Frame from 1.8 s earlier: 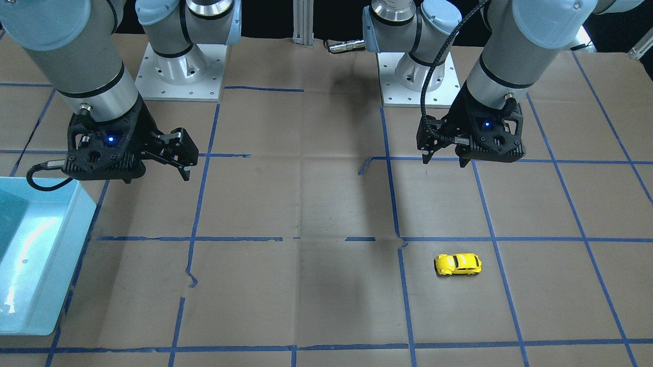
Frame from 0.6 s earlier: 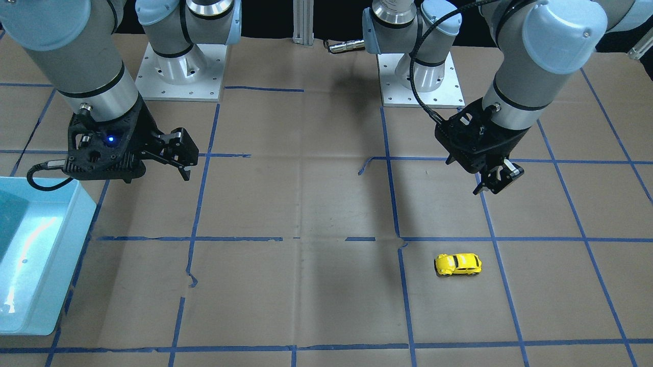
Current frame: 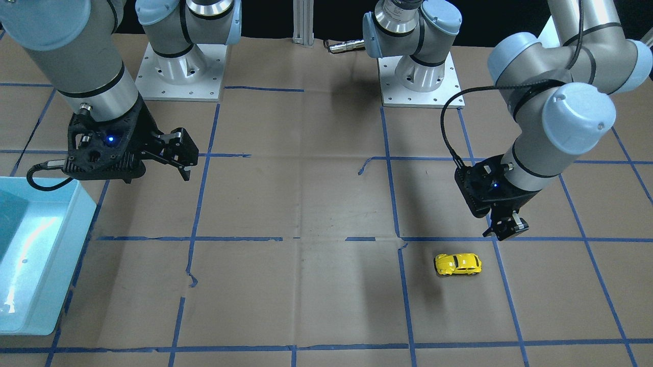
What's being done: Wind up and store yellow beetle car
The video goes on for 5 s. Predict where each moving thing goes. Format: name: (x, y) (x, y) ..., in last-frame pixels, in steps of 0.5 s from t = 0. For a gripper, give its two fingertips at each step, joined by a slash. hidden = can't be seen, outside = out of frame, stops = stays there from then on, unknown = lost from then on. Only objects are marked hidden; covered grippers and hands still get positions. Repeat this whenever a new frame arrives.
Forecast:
yellow beetle toy car: (458, 264) (458, 264) (458, 264) (458, 264) (460, 264) (464, 262) (457, 262) (445, 263) (435, 262) (425, 261) (419, 260)
robot's left gripper: (486, 233)/(470, 203) (471, 259)/(462, 229) (467, 266)/(462, 237) (470, 272)/(464, 243) (464, 277)/(459, 247) (476, 269)/(473, 251) (486, 267)/(483, 252) (470, 267)/(468, 252) (431, 267)/(429, 253) (423, 268)/(422, 253) (430, 265)/(428, 250)

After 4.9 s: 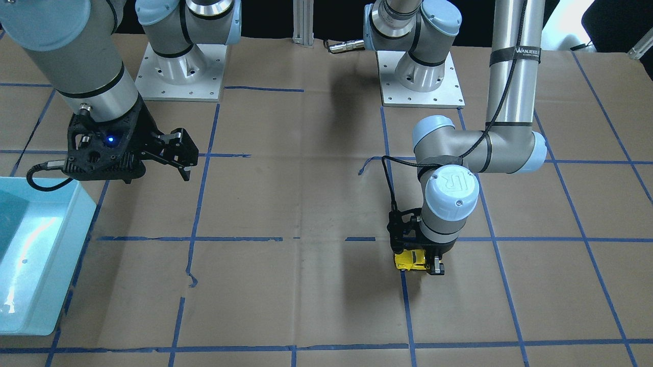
yellow beetle toy car: (417, 260) (428, 260) (439, 259) (451, 259) (429, 258) (339, 257) (250, 256) (175, 258) (115, 261) (105, 262) (105, 262)
robot's left gripper: (429, 265)/(427, 251) (438, 264)/(436, 250) (450, 264)/(448, 249) (463, 263)/(460, 249) (475, 262)/(472, 247) (488, 272)/(482, 246) (494, 273)/(486, 244) (489, 258)/(481, 228) (486, 222)/(474, 191) (480, 207)/(454, 180) (476, 183)/(436, 169)
robot's right gripper: (187, 176)/(135, 179) (187, 176)/(135, 179) (187, 176)/(135, 179) (187, 176)/(135, 179) (187, 176)/(135, 179) (187, 176)/(135, 179) (187, 176)/(135, 179) (187, 176)/(135, 179) (180, 175)/(126, 180) (159, 158)/(104, 172) (142, 152)/(95, 180)

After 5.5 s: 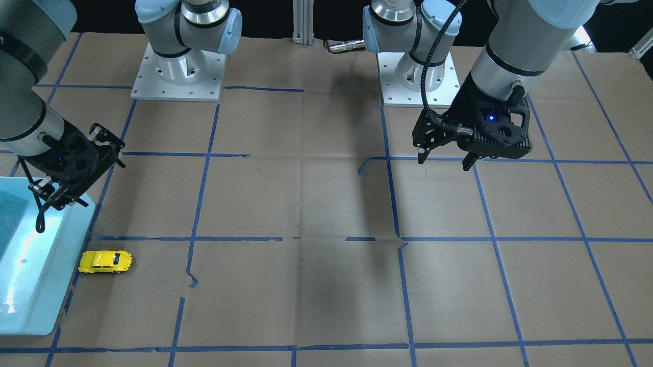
yellow beetle toy car: (105, 262) (105, 262) (105, 262) (105, 263) (105, 264) (105, 265) (85, 259) (64, 253) (35, 256) (2, 264) (5, 258)
robot's right gripper: (123, 168)/(89, 203) (113, 205)/(90, 242) (113, 228)/(100, 265) (113, 238)/(102, 273) (112, 250)/(104, 276) (108, 258)/(101, 276) (93, 253)/(81, 272) (73, 244)/(56, 262) (46, 249)/(21, 261) (15, 252)/outside outside

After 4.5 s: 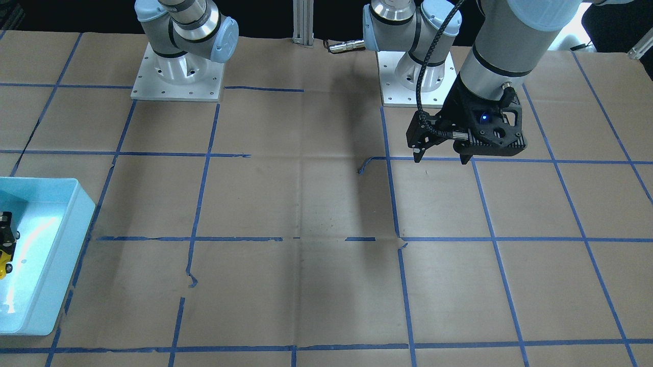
yellow beetle toy car: (1, 264) (5, 258) (10, 251) (15, 249) (22, 251) (28, 253) stops
robot's right gripper: (14, 252)/outside outside (18, 248)/outside (34, 249)/(14, 249) (39, 251)/(13, 250) (24, 244)/outside outside (68, 179)/(14, 174) (139, 149)/(82, 146) (154, 146)/(97, 146) (162, 145)/(106, 145)

